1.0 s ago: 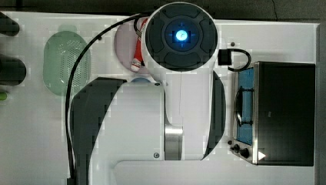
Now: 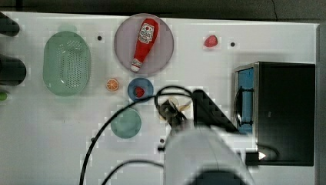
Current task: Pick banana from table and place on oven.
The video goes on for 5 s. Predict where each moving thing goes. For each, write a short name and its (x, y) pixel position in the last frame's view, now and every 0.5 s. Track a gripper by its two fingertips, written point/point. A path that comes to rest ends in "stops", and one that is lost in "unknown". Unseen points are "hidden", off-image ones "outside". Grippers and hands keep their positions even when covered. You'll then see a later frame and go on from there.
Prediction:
peeled toy banana: (172, 108) hidden (172, 108) (172, 108) hidden hidden hidden hidden hidden (252, 98) (289, 108)
gripper: (197, 139)/(173, 111) (182, 127)/(164, 106) (182, 116)/(167, 99) (179, 120)/(165, 104) (175, 121)/(164, 108) (175, 114)/(169, 108) (173, 108)/(167, 101) (184, 110)/(174, 99) (206, 98)/(196, 84) (250, 110)/(243, 99) (298, 125)/(289, 116)

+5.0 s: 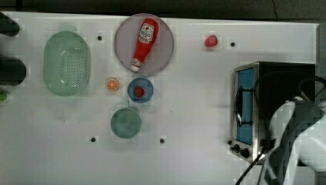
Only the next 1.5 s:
gripper: (300, 126)/(292, 117) (305, 127)/(293, 115) (307, 126)/(284, 107) (312, 113)/(283, 94)

